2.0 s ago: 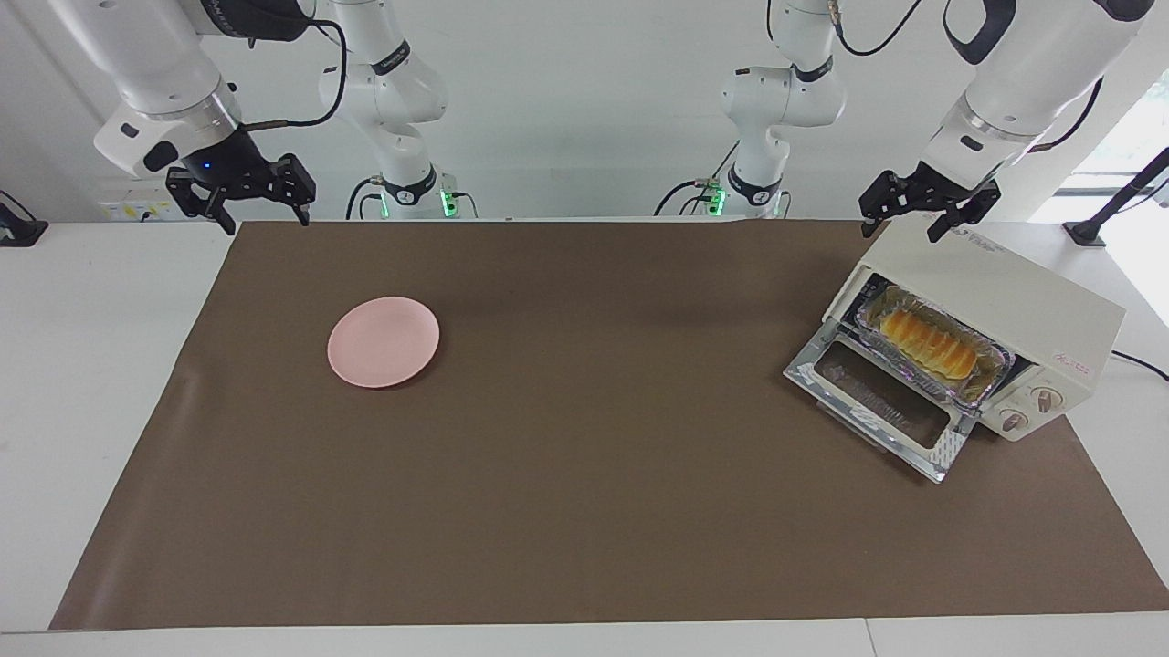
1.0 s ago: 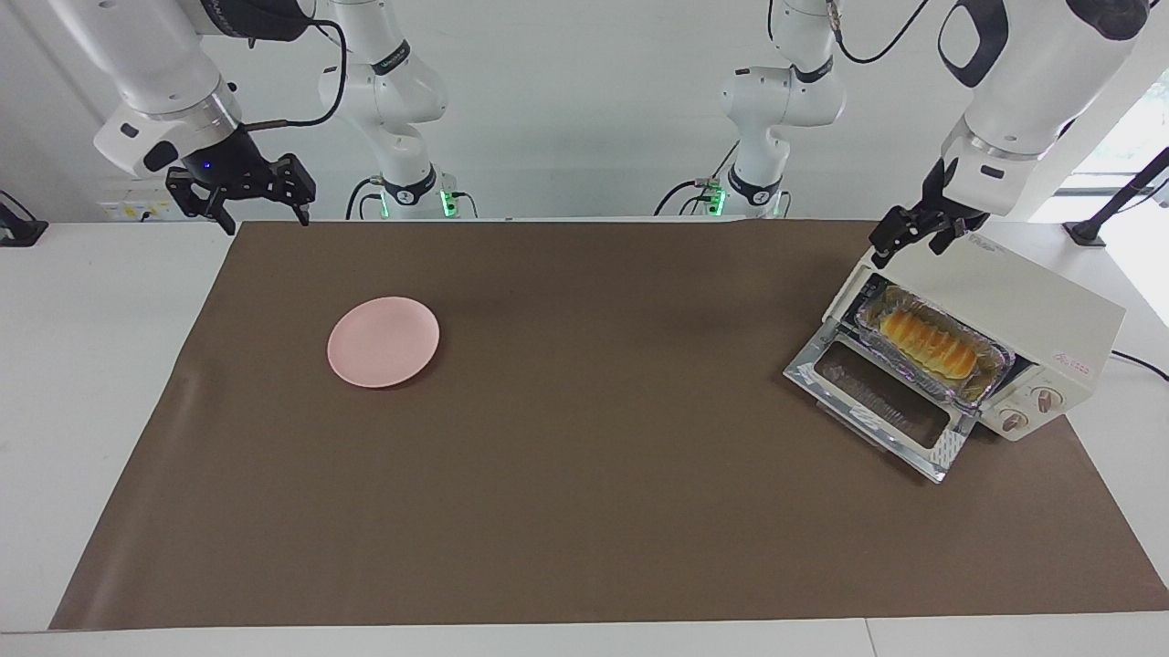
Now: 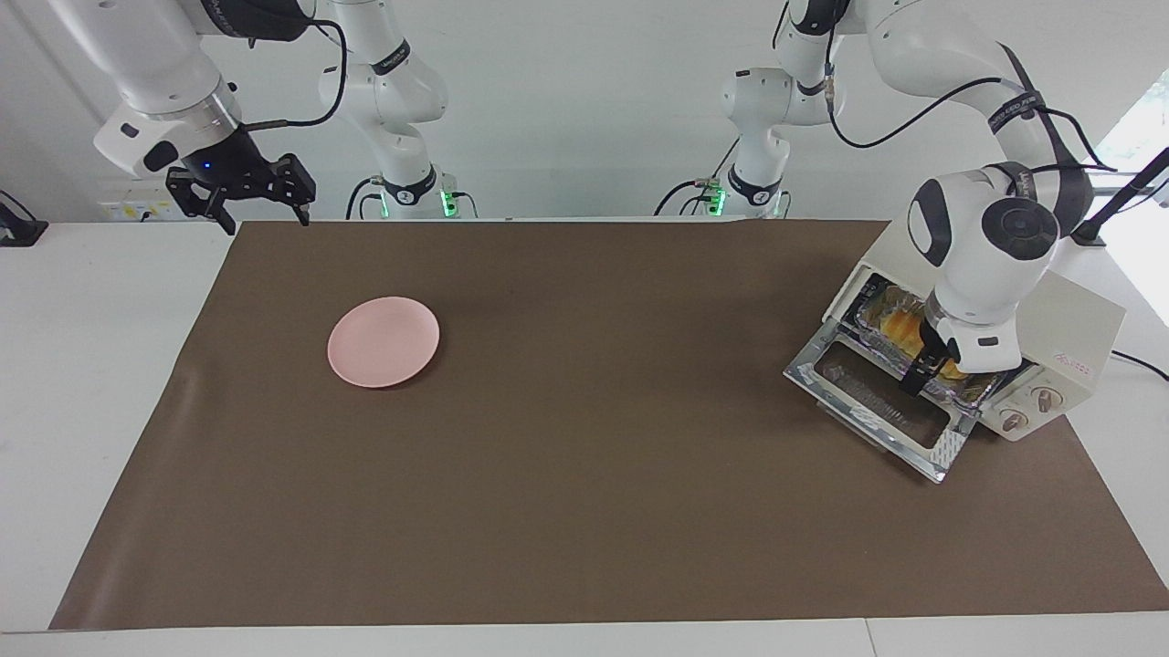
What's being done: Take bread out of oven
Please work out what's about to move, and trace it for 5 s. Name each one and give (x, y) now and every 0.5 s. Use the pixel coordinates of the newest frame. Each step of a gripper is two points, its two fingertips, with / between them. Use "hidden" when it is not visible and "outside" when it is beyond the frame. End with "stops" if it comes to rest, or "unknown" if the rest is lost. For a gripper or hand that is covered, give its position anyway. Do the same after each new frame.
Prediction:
foil tray: (932, 343) (931, 344) (926, 349) (895, 363) (769, 373) (656, 359) (635, 368) stops
yellow ridged bread loaf: (928, 343) (927, 344) (923, 350) (895, 362) (771, 374) (656, 361) (636, 371) stops
robot's left gripper: (915, 392)/(944, 353) (896, 399)/(915, 362) (897, 380)/(899, 376) (879, 392)/(880, 392) (709, 386)/(710, 386) (608, 355)/(609, 355) (590, 364)/(612, 365) (657, 340)/(712, 333) (810, 252)/(866, 247) (837, 231)/(892, 229) (839, 234)/(895, 232)
robot's right gripper: (234, 229)/(302, 221) (237, 229)/(305, 220) (238, 229)/(306, 220) (238, 229)/(307, 220) (238, 229)/(307, 220) (238, 229)/(307, 220) (239, 229)/(308, 220) (287, 246)/(354, 237) (443, 303)/(503, 297) (565, 358)/(617, 358) (572, 389)/(622, 389)

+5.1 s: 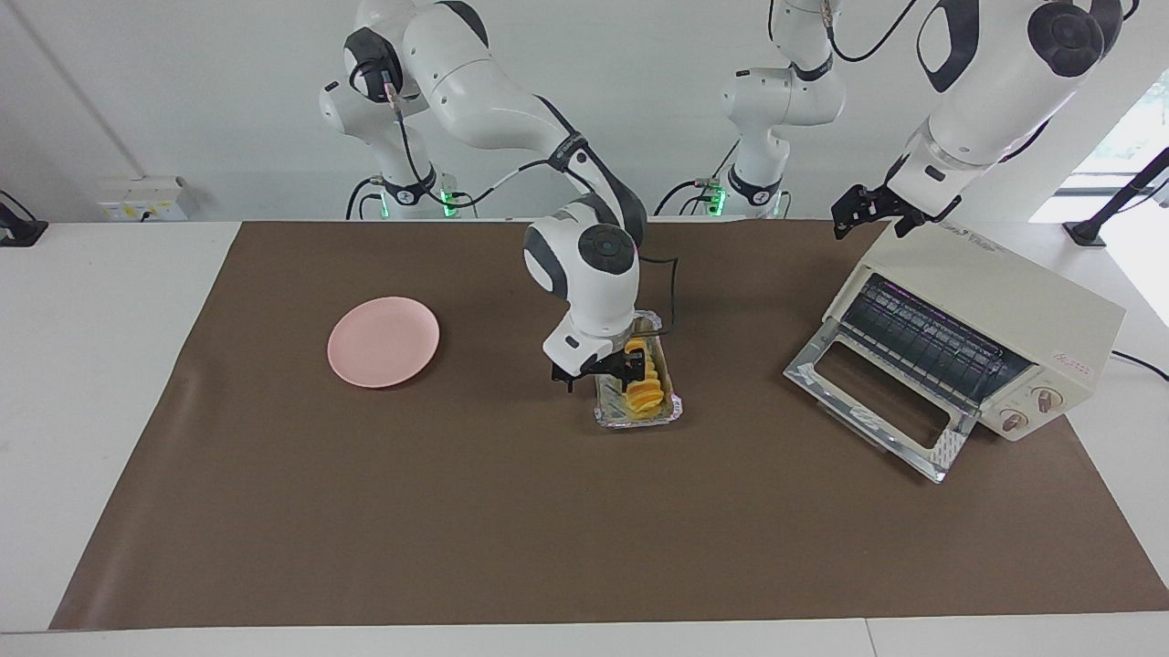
foil tray: (634, 369) (633, 369) (628, 371) (519, 405) (435, 441) (382, 476) (380, 479) (380, 480) (380, 480) (371, 482) (366, 482)
yellow ridged bread loaf: (639, 374) (639, 375) (636, 377) (530, 412) (449, 447) (398, 480) (398, 481) (398, 482) (398, 482) (391, 487) (380, 470)
robot's right gripper: (571, 390)/(620, 390) (582, 398)/(604, 398) (590, 398)/(591, 398) (493, 422)/(494, 422) (367, 476)/(368, 476) (340, 510)/(341, 510) (325, 503)/(358, 498) (346, 487)/(407, 475) (355, 495)/(413, 484) (373, 500)/(394, 496) (370, 487)/(375, 487)

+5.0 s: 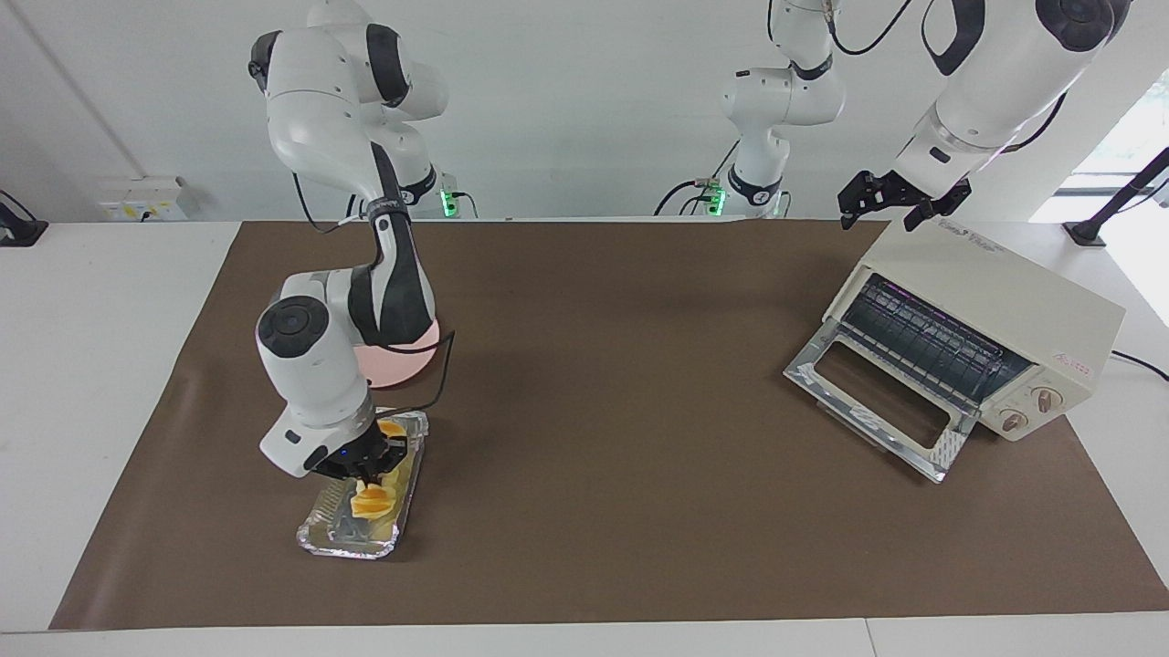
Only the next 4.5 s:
yellow ridged bread loaf: (380, 469) (367, 385) (378, 344) (388, 333) (393, 334) stops
robot's right gripper: (369, 485)/(374, 484) (357, 398)/(362, 397) (373, 341)/(378, 341) (385, 338)/(389, 337) (372, 340)/(395, 337) (335, 320)/(390, 315) (309, 299)/(370, 293) (273, 251)/(339, 242) (251, 237)/(318, 230) (247, 238)/(316, 230)

